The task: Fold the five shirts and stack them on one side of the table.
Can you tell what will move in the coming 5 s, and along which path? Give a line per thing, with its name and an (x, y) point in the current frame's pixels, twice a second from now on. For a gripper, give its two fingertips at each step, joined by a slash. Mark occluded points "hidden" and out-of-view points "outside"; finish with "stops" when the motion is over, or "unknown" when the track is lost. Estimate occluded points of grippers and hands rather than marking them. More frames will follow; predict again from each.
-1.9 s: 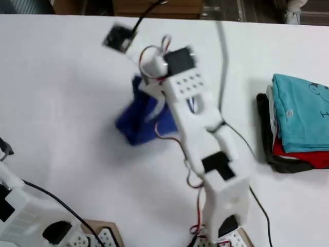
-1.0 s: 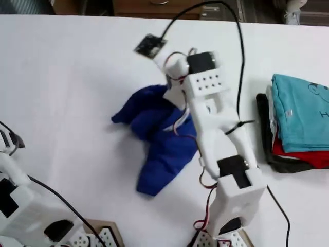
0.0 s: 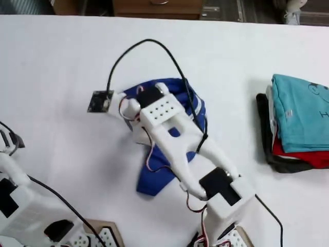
dark blue shirt: (162, 128) (162, 128) (123, 102) (138, 105) (144, 110) (144, 113) (144, 113) (144, 113) (146, 107) (147, 105) (148, 104)
left gripper: (24, 147)/(22, 148) (24, 147)/(22, 148) (23, 146)/(21, 147) (23, 146)/(21, 147) (23, 146)/(21, 147) (10, 146)/(8, 147) outside outside outside outside outside
right gripper: (137, 130)/(145, 116) (142, 107)/(145, 104) (120, 82)/(123, 78) (139, 75)/(142, 72) (151, 78)/(158, 72) (144, 92)/(154, 81) (121, 125)/(130, 110) (131, 118)/(135, 112) (158, 80)/(161, 77) (146, 96)/(150, 90) (124, 128)/(130, 117)

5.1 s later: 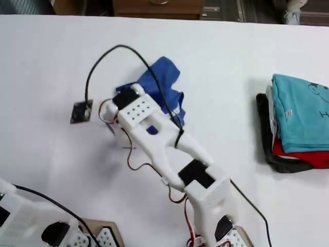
dark blue shirt: (149, 104) (149, 107) (146, 111) (135, 121) (133, 138) (154, 144) (162, 140) stops
left gripper: outside outside outside outside outside outside outside outside (2, 136)/(0, 138) (6, 138)/(4, 139) (10, 139)/(8, 140)
right gripper: (119, 134)/(126, 122) (127, 115)/(132, 108) (133, 100)/(136, 97) (132, 97)/(136, 95) (123, 86)/(127, 89) (169, 88)/(173, 86) (195, 77)/(199, 74) (198, 82)/(210, 76) (161, 118)/(173, 109) (159, 145)/(168, 135) (156, 171)/(163, 162)

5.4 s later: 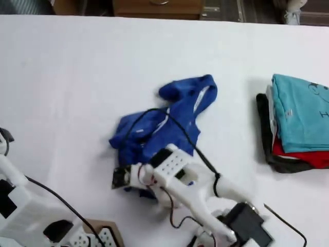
left gripper: (14, 140)/(11, 142) (15, 140)/(12, 141) (17, 138)/(14, 139) (17, 138)/(14, 139) (17, 138)/(14, 139) (17, 138)/(14, 139) (18, 137)/(15, 139) (20, 138)/(17, 139) stops
right gripper: (154, 193)/(159, 184) (149, 147)/(154, 143) (151, 119)/(162, 109) (160, 112)/(172, 102) (162, 121)/(174, 111) (167, 125)/(178, 115) (174, 115)/(183, 103) (170, 118)/(176, 103) (160, 122)/(166, 107) (158, 131)/(162, 115) (155, 146)/(157, 129)

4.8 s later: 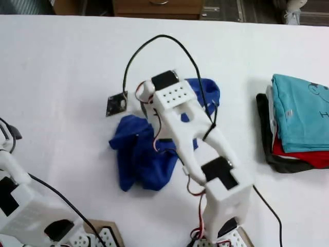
dark blue shirt: (162, 135) (162, 135) (162, 135) (162, 135) (162, 135) (162, 135) (162, 135) (162, 135) (162, 135) (162, 135) (160, 128)
right gripper: (156, 137)/(159, 119) (152, 161)/(154, 143) (149, 162)/(151, 144) (146, 162)/(148, 145) (144, 159)/(145, 142) (145, 157)/(147, 140) (147, 155)/(148, 138) (149, 151)/(150, 137) (151, 145)/(152, 135) (153, 136)/(154, 132) (144, 110)/(146, 107)

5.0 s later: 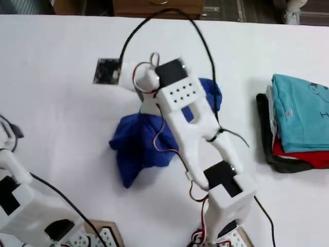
dark blue shirt: (160, 128) (172, 104) (176, 95) (176, 95) (176, 95) (176, 95) (174, 94) stops
left gripper: (24, 136)/(21, 138) (88, 126)/(85, 125) (135, 121)/(126, 114) (161, 118)/(145, 107) (167, 112)/(150, 106) (170, 104)/(161, 101) (162, 98)/(157, 96) (148, 93)/(144, 92) (149, 96)/(139, 94) (146, 94)/(133, 91) (137, 88)/(125, 84)
right gripper: (144, 110)/(146, 107) (197, 66)/(200, 63) (218, 48)/(221, 45) (218, 48)/(221, 45) (218, 48)/(221, 45) (218, 48)/(221, 45) (218, 48)/(221, 45) (218, 48)/(221, 45) (218, 48)/(221, 45) (217, 48)/(220, 45) (215, 46)/(218, 43)

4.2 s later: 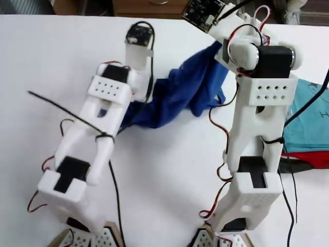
dark blue shirt: (171, 94) (171, 94) (172, 93) (172, 93) (170, 94) (170, 96) (170, 95) (169, 94) (168, 91) (164, 83) (146, 65)
left gripper: (151, 98)/(139, 96) (142, 92)/(130, 88) (134, 86)/(121, 81) (133, 89)/(119, 80) (143, 102)/(128, 85) (145, 101)/(130, 81) (144, 101)/(133, 85) (146, 89)/(138, 79) (148, 76)/(145, 73) (134, 62)/(131, 59) (94, 44)/(91, 41)
right gripper: (218, 48)/(221, 45) (217, 47)/(219, 44) (215, 46)/(217, 43) (212, 46)/(215, 43) (209, 48)/(212, 44) (208, 50)/(211, 47) (208, 50)/(211, 47) (208, 50)/(211, 47) (209, 49)/(212, 46) (211, 39)/(214, 36) (201, 25)/(204, 21)

